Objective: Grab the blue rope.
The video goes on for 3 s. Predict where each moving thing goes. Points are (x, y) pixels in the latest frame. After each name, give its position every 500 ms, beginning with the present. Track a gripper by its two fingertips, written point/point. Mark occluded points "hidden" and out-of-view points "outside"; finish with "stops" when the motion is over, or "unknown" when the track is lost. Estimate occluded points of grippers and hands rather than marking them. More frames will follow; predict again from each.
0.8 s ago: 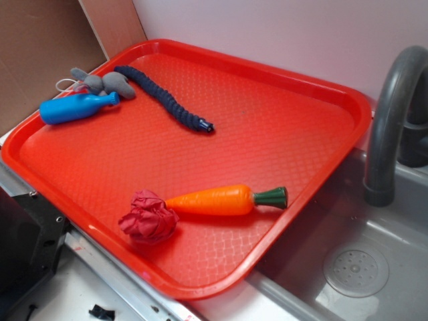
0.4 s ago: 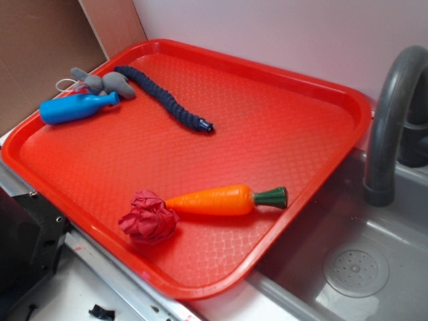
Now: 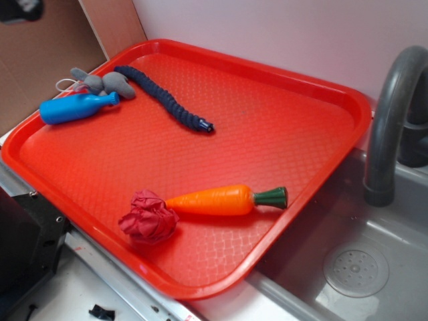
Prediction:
dark blue rope: (164, 99) (164, 99) (164, 99) (164, 99) (165, 102) (163, 99) (152, 82)
black robot gripper: outside outside outside (148, 116)/(183, 95) (154, 114)/(177, 101) (152, 100)/(163, 97) (130, 65)/(142, 64)

